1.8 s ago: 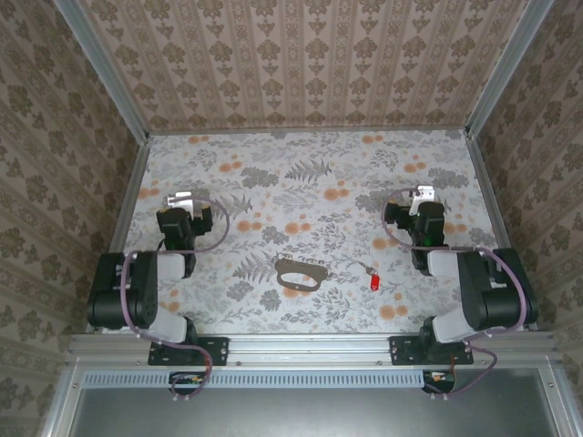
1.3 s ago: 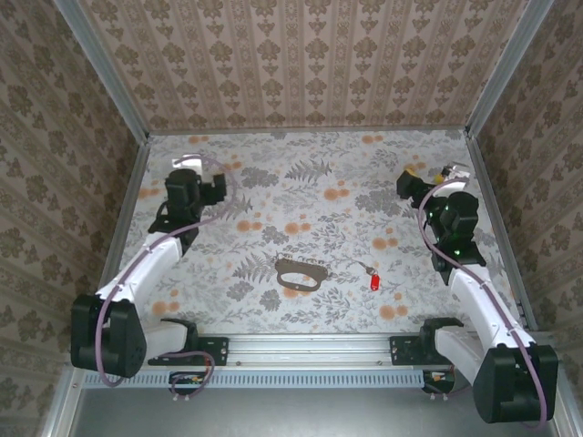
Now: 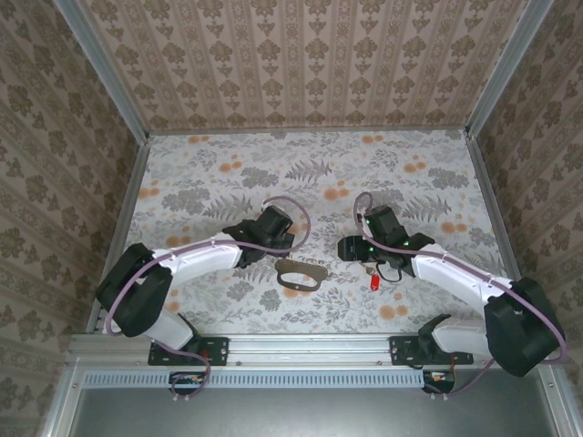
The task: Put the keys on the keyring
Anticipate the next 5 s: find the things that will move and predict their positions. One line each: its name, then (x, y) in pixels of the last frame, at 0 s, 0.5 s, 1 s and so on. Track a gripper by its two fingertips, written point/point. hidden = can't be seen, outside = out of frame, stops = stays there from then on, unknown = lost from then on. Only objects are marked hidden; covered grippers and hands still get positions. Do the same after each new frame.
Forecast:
robot's left gripper: (254, 229)/(284, 238) (263, 242)/(291, 257) (252, 249)/(280, 261) (246, 242)/(275, 253) (253, 232)/(282, 242) (252, 225)/(282, 234) (242, 217)/(274, 223) stops
robot's right gripper: (341, 249)/(359, 248) (336, 259)/(351, 257) (334, 272)/(345, 270) (332, 276)/(338, 275) (329, 276)/(337, 274) (328, 267)/(335, 266) (325, 275)/(332, 274) (326, 277)/(331, 276) (324, 274)/(330, 273) stops

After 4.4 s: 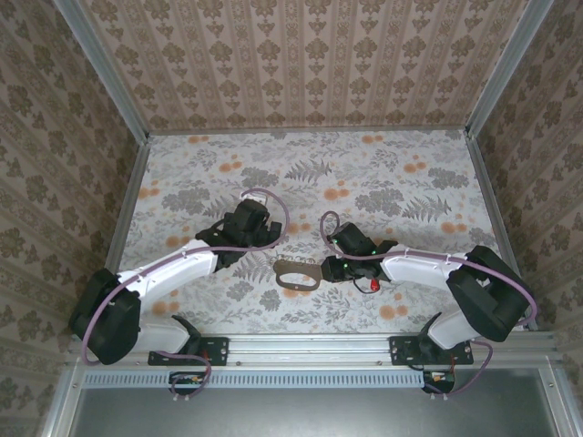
metal key holder plate with rings: (299, 273) (299, 273) (301, 259) (301, 234) (296, 232) (297, 234) (297, 235) (298, 236) (319, 232) stops
robot's left gripper: (241, 219)/(273, 226) (241, 219)/(272, 225) (239, 215)/(270, 219) (254, 198)/(278, 203) (290, 195)/(301, 202) (303, 199)/(309, 206) (309, 204)/(313, 211) (313, 208)/(316, 213) stops
robot's right gripper: (324, 273)/(330, 272) (327, 272)/(327, 272) (320, 249)/(320, 249) (322, 219)/(322, 218) (318, 211)/(318, 211) stops

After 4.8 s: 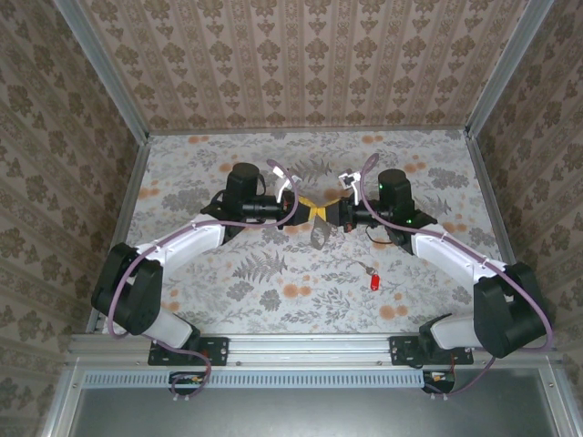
metal key holder plate with rings: (321, 231) (318, 232) (311, 234) (316, 231) (319, 229) (319, 229) (312, 231) (311, 229) (317, 217) (322, 206) (320, 207)
robot's left gripper: (316, 209)/(318, 212) (317, 208)/(317, 209) (315, 207)/(315, 207) (314, 205)/(314, 205) (314, 205)/(314, 205) (314, 205)/(314, 205) (314, 206)/(314, 206) (311, 201)/(312, 202) (290, 179)/(298, 188) (305, 181)/(310, 191) (308, 176)/(312, 186)
robot's right gripper: (317, 211)/(318, 211) (318, 209)/(318, 208) (318, 207)/(318, 207) (321, 203)/(325, 200) (323, 205)/(326, 202) (321, 204)/(324, 201) (318, 207)/(319, 206) (319, 206)/(319, 206) (325, 194)/(326, 193) (328, 182)/(328, 181) (319, 181)/(320, 181)

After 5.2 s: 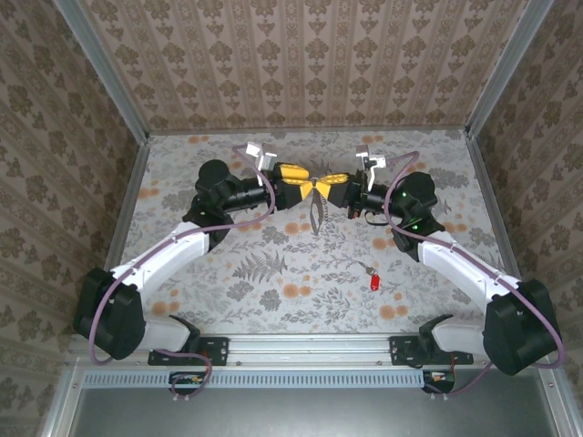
metal key holder plate with rings: (318, 210) (312, 213) (307, 211) (311, 211) (315, 213) (314, 216) (310, 218) (312, 220) (312, 221) (313, 218) (315, 212)
robot's left gripper: (308, 174)/(311, 185) (310, 176)/(312, 184) (312, 181)/(312, 183) (312, 182)/(313, 186) (312, 185)/(313, 185) (313, 191)/(314, 192) (314, 190)/(315, 191) (316, 197)/(316, 197) (316, 196)/(317, 196) (316, 195)/(316, 196) (295, 171)/(300, 180)
robot's right gripper: (317, 184)/(317, 183) (315, 187)/(316, 186) (315, 188)/(315, 187) (316, 187)/(316, 186) (316, 187)/(316, 186) (327, 182)/(330, 176) (333, 188)/(336, 180) (324, 196)/(326, 189) (320, 199)/(322, 194) (318, 199)/(318, 198) (322, 188)/(322, 187)

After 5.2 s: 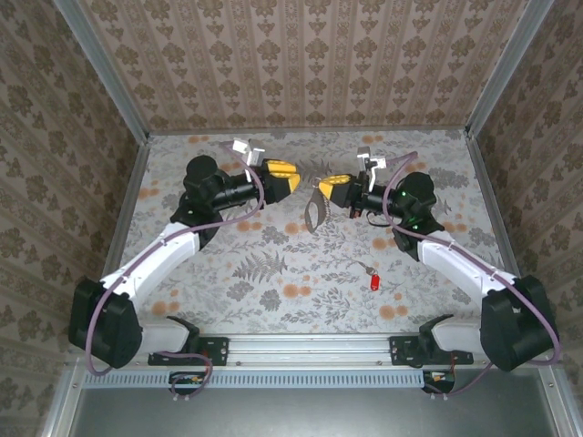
robot's left gripper: (295, 169)/(299, 177) (304, 171)/(306, 179) (310, 177)/(312, 184) (310, 176)/(312, 183) (310, 174)/(312, 181) (313, 178)/(314, 180) (314, 180)/(314, 180) (311, 183)/(311, 184) (314, 194)/(314, 195) (314, 195)/(315, 195) (304, 182)/(309, 194)
robot's right gripper: (321, 184)/(321, 183) (319, 178)/(319, 177) (318, 178)/(318, 177) (318, 178)/(318, 178) (318, 178)/(318, 178) (318, 179)/(318, 179) (332, 180)/(335, 175) (333, 189)/(336, 182) (319, 195)/(321, 188) (317, 193)/(318, 191) (319, 187)/(319, 187)

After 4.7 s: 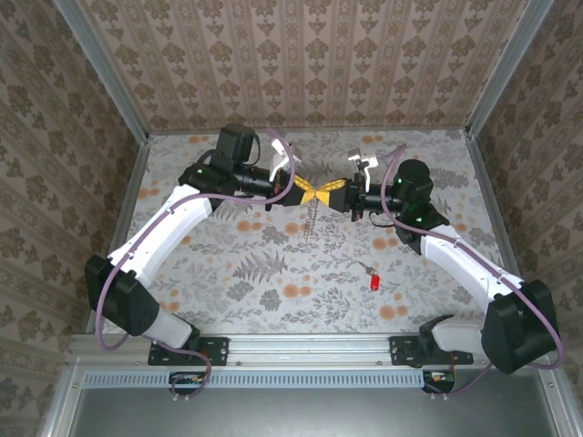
metal key holder plate with rings: (311, 218) (317, 203) (315, 198) (312, 202) (312, 200) (312, 198) (315, 198) (321, 209) stops
robot's left gripper: (314, 195)/(314, 195) (293, 172)/(301, 184) (298, 163)/(303, 171) (308, 168)/(312, 176) (310, 170)/(314, 178) (311, 172)/(312, 172) (313, 172)/(313, 172) (315, 185)/(315, 185) (317, 195)/(317, 195) (318, 193)/(318, 194) (300, 166)/(307, 176)
robot's right gripper: (317, 193)/(317, 193) (321, 181)/(322, 180) (320, 171)/(320, 171) (318, 172)/(318, 172) (318, 172)/(318, 172) (318, 172)/(318, 172) (336, 175)/(340, 168) (332, 193)/(335, 185) (323, 195)/(325, 188) (322, 195)/(322, 195) (328, 179)/(328, 179)

